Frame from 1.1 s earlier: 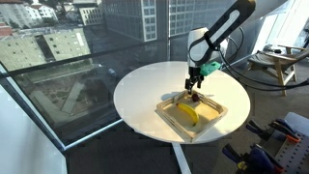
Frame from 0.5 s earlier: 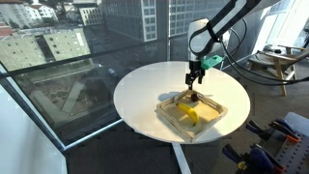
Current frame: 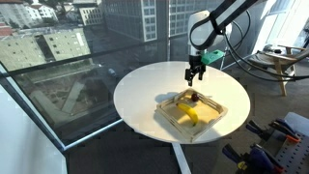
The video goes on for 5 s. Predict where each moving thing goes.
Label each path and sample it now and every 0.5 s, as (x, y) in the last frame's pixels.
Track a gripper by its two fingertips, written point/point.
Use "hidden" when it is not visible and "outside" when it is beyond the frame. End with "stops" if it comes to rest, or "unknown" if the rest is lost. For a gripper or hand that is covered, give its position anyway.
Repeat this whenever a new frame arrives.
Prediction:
gripper: (200, 80)/(191, 85) (202, 75)/(192, 81) (203, 72)/(192, 77) (204, 67)/(193, 72) (205, 63)/(194, 68) (206, 60)/(195, 65) (208, 57)/(196, 62) (210, 56)/(198, 60) (213, 56)/(201, 61) (217, 57)/(205, 62) (220, 55)/(208, 60)

